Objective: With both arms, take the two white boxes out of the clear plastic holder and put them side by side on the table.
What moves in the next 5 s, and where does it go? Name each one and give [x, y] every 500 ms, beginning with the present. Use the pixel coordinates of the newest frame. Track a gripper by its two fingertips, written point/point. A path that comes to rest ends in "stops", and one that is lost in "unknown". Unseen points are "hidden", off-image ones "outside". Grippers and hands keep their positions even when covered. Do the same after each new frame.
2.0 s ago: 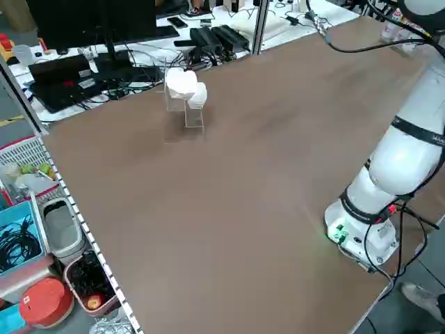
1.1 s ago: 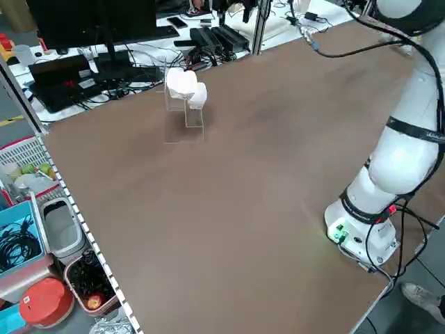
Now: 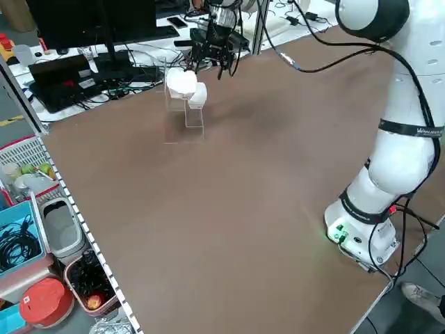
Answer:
larger white box: [181, 83] [181, 83] [181, 83] [180, 83] [186, 81] [207, 75] [258, 71] [298, 80] [322, 91] [331, 96] [338, 99]
left gripper: [195, 73]/[219, 79] [191, 81]/[210, 88] [191, 84]/[204, 89] [192, 87]/[198, 90] [198, 85]/[200, 86] [220, 76]/[222, 77] [270, 72]/[273, 73] [310, 80]/[312, 81] [333, 91]/[335, 91] [342, 94]/[345, 95] [342, 91]/[350, 89]

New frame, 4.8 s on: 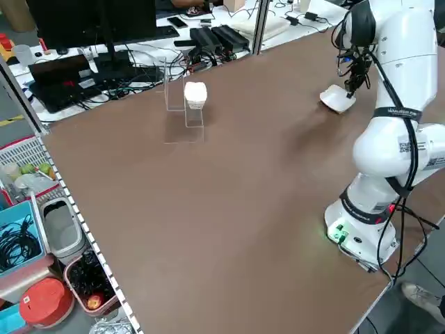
smaller white box: [196, 95] [196, 95] [196, 95] [196, 95] [196, 95] [196, 95] [196, 95] [195, 96] [207, 87] [225, 77] [260, 75]
left gripper: [348, 97]/[350, 97] [334, 82]/[350, 78] [309, 72]/[331, 67] [268, 71]/[285, 67] [239, 80]/[257, 79] [213, 92]/[233, 94] [202, 98]/[220, 102] [201, 101]/[207, 104] [215, 92]/[218, 94] [236, 83]/[238, 84] [270, 79]/[272, 80]
right gripper: outside outside outside [348, 81]/[353, 79] [348, 88]/[354, 87] [348, 98]/[356, 98] [342, 99]/[352, 100] [340, 101]/[344, 100] [340, 100]/[342, 100] [340, 99]/[343, 99] outside

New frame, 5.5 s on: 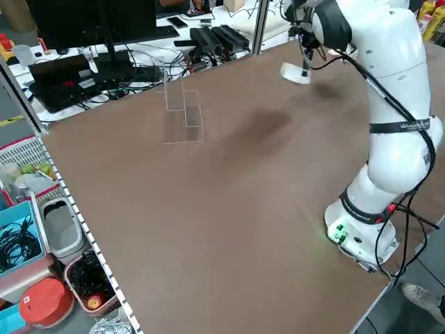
larger white box: hidden hidden hidden hidden [319, 48] [318, 51] [316, 53] [315, 55] stops
smaller white box: [296, 73] [315, 78] [325, 84] [327, 90] [330, 95] stops
left gripper: [304, 75]/[306, 75] [323, 80]/[326, 80] [333, 85]/[335, 85] [335, 90]/[338, 90] [335, 91]/[340, 90] [327, 75]/[338, 68] [293, 54]/[303, 47] [264, 40]/[275, 33] [250, 29]/[263, 22] [244, 17]/[259, 9] outside
right gripper: outside outside outside outside [328, 49]/[330, 50] [327, 52]/[329, 54] [323, 56]/[325, 57] [321, 57]/[323, 58] [321, 57]/[323, 59] [321, 58]/[323, 59] [319, 57]/[325, 63]

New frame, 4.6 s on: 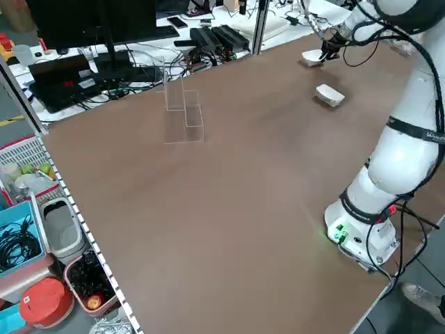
left gripper: [243, 15]/[259, 6] outside outside [253, 8]/[269, 1] outside outside outside outside outside outside outside
right gripper: [321, 58]/[323, 59] [319, 57]/[325, 64] [319, 58]/[328, 67] [320, 56]/[332, 64] [321, 47]/[335, 55] [322, 43]/[337, 49] [323, 55]/[335, 57] [324, 67]/[333, 67] [324, 78]/[330, 77] [326, 87]/[330, 85] [330, 93]/[334, 91]

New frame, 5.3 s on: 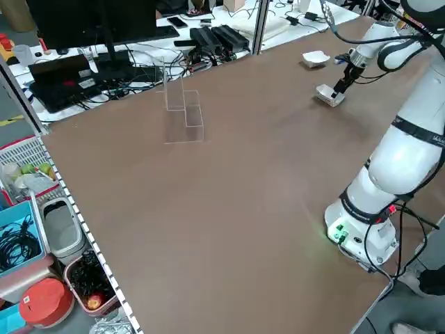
smaller white box: [330, 95] [330, 95] [330, 95] [330, 95] [329, 91] [331, 82] [341, 54] [347, 42] [353, 34] [345, 40] [340, 46]
right gripper: [332, 97]/[336, 94] [332, 97]/[335, 94] [332, 97]/[334, 95] [332, 96]/[334, 94] [333, 91]/[336, 90] [336, 81]/[338, 80] [346, 49]/[348, 49] [352, 39]/[354, 40] [357, 35]/[359, 35] [349, 42]/[351, 43] [344, 48]/[346, 49]

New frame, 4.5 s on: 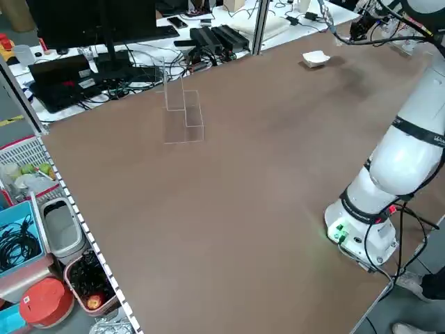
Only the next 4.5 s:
smaller white box: [345, 40] [340, 46] [336, 51] stops
right gripper: [349, 42]/[351, 43] [344, 48]/[346, 49] [339, 54]/[341, 54] [339, 55]/[341, 55] [339, 56]/[341, 57] [338, 55]/[342, 58] [338, 54]/[343, 59] [340, 47]/[347, 54] [343, 36]/[354, 43] [346, 25]/[360, 33]

